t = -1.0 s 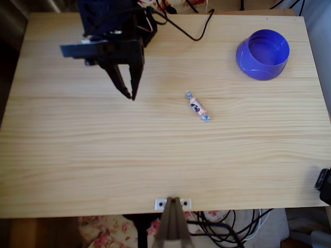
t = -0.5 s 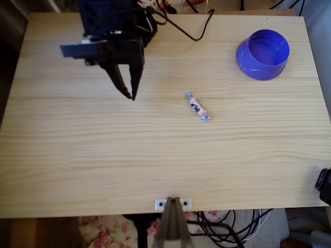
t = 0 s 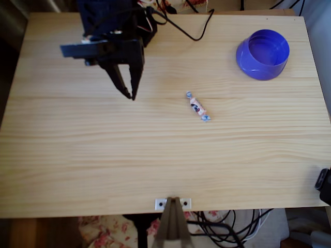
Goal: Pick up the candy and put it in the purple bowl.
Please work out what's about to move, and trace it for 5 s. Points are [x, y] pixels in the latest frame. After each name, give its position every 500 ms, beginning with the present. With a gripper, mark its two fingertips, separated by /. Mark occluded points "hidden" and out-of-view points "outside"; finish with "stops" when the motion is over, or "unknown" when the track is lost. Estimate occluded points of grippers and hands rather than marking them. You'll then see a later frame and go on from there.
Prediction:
black robot gripper: [130, 98]/[133, 100] [130, 98]/[133, 100] [130, 98]/[133, 100] [130, 98]/[133, 100] [130, 98]/[133, 100] [129, 97]/[133, 99] [154, 77]/[159, 79] [198, 48]/[203, 49] [207, 56]/[214, 54] [190, 86]/[204, 82] [184, 109]/[204, 102]

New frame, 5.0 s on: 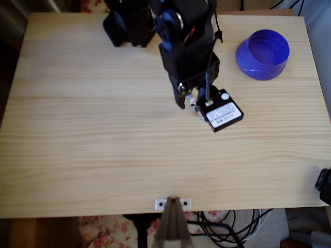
wrapped candy: [198, 107] [198, 107] [201, 102] [230, 73] [255, 51] [271, 40] [268, 48] [260, 55] hidden [260, 55] [260, 55]
black robot gripper: [184, 109]/[204, 102] [190, 111]/[207, 103] [197, 107]/[208, 101] [227, 79]/[236, 73] [253, 58]/[261, 51] [271, 47]/[275, 41] [280, 42]/[288, 32] [275, 46]/[280, 43] [249, 76]/[253, 76] [195, 99]/[199, 99] [154, 108]/[158, 109]

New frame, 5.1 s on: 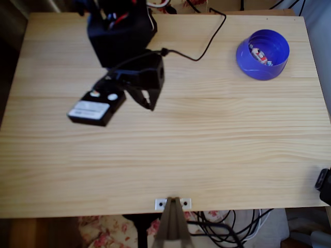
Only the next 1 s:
black robot gripper: [149, 109]/[153, 111] [128, 104]/[131, 106] [124, 102]/[128, 104]

